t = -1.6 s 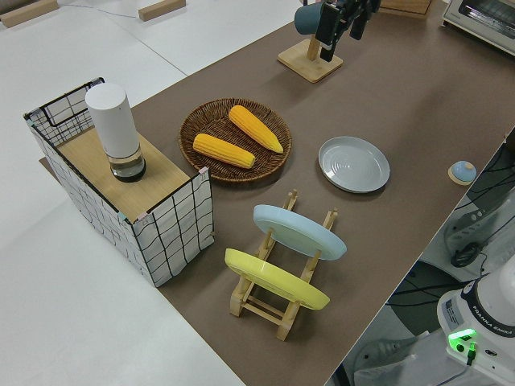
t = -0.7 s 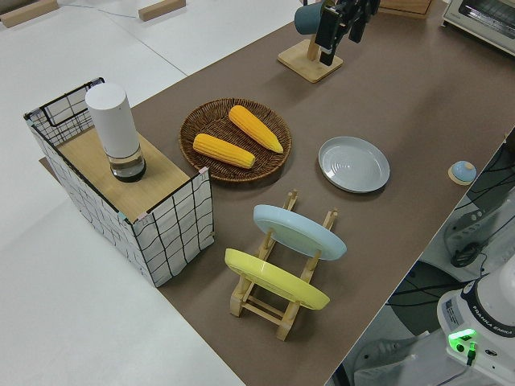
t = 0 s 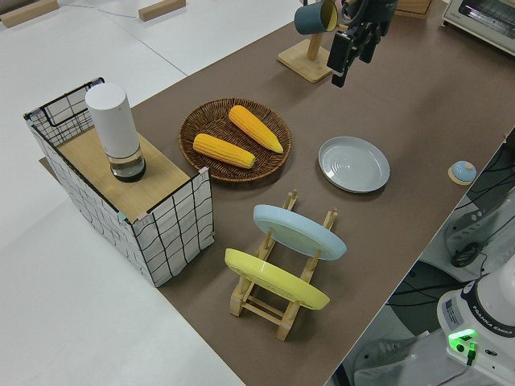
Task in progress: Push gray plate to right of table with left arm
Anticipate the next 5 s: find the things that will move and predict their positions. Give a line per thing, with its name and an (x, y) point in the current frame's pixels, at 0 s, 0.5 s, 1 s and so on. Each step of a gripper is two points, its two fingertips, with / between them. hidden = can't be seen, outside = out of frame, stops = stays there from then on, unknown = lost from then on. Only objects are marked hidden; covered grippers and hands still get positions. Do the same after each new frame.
black robot gripper: (337, 85)/(365, 61) (336, 113)/(362, 88) (334, 141)/(360, 115) (333, 168)/(357, 142) (330, 181)/(354, 155) (328, 195)/(352, 168) (328, 197)/(352, 170) (329, 198)/(352, 171) (333, 196)/(349, 177) (336, 195)/(345, 184) (339, 194)/(342, 189)

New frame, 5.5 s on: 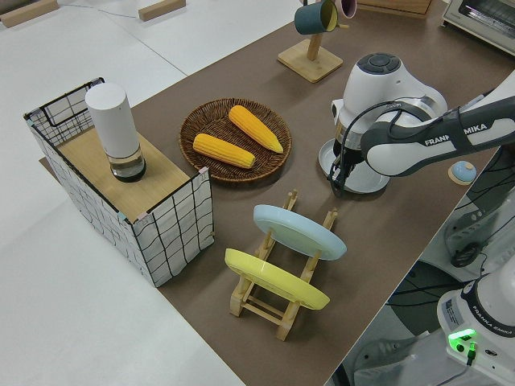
gray plate: (354, 165) (359, 159) (365, 153) (374, 145) (386, 135) (398, 125) (409, 116) (420, 107) (427, 100) (429, 96) (430, 93)
black robot gripper: (339, 194)/(342, 189) (345, 187)/(349, 182) (352, 180)/(355, 176) (362, 170)/(366, 166) (375, 158)/(378, 154) (387, 146)/(390, 142) (401, 137)/(403, 133) (414, 128)/(417, 124) (421, 121)/(424, 117) (424, 117)/(427, 113) (426, 113)/(428, 109)

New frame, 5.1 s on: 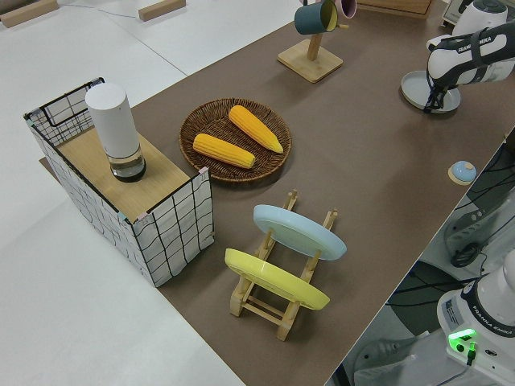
black robot gripper: (426, 113)/(429, 109) (425, 116)/(434, 105) (422, 119)/(437, 101) (413, 113)/(429, 95) (405, 106)/(421, 89) (378, 98)/(395, 79) (347, 88)/(365, 70) (328, 82)/(349, 62) (324, 77)/(349, 56) (321, 72)/(348, 50) (318, 68)/(348, 46)

